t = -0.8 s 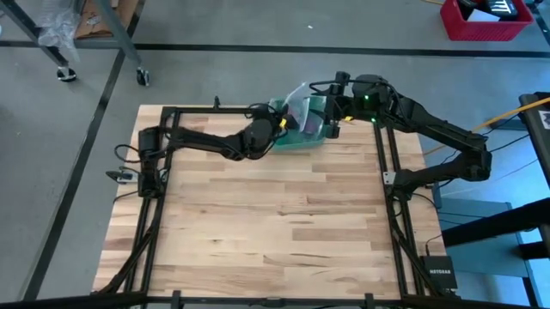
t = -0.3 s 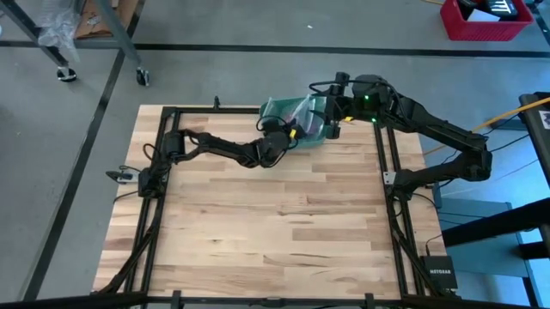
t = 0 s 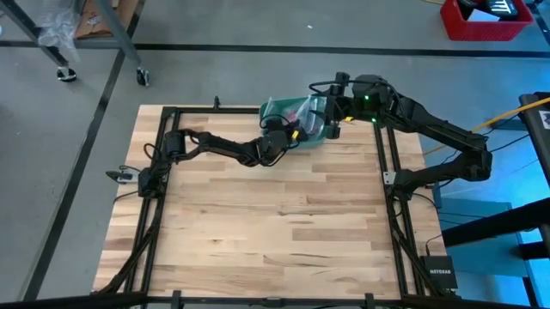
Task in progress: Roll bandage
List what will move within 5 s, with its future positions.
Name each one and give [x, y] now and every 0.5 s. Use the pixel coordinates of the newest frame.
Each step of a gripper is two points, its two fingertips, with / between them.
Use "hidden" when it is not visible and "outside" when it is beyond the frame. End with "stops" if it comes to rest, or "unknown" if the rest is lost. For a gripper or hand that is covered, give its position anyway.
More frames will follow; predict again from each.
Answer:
robot's left gripper: [297, 120]/[298, 120] [297, 117]/[302, 116] [291, 94]/[299, 97] [248, 98]/[256, 107] [207, 133]/[212, 143] [210, 157]/[213, 167] [213, 174]/[212, 184] [212, 173]/[212, 183] [213, 165]/[214, 175] stops
robot's right gripper: [310, 110]/[313, 96] [311, 111]/[313, 97] [314, 108]/[316, 94] [355, 98]/[362, 82] [378, 125]/[384, 111] [346, 143]/[350, 131] [337, 154]/[340, 142] [336, 159]/[339, 147] [333, 160]/[335, 148] stops

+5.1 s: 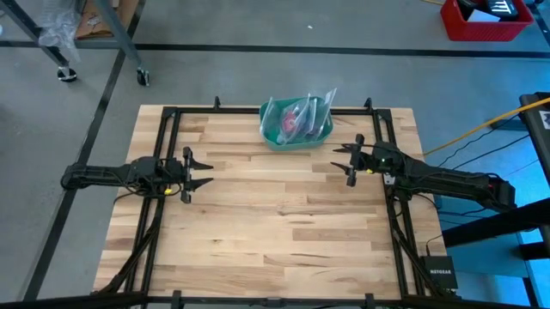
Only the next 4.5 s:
robot's right gripper: [331, 162]/[333, 151] [332, 161]/[334, 150] [336, 162]/[339, 150] [338, 170]/[340, 158] stops

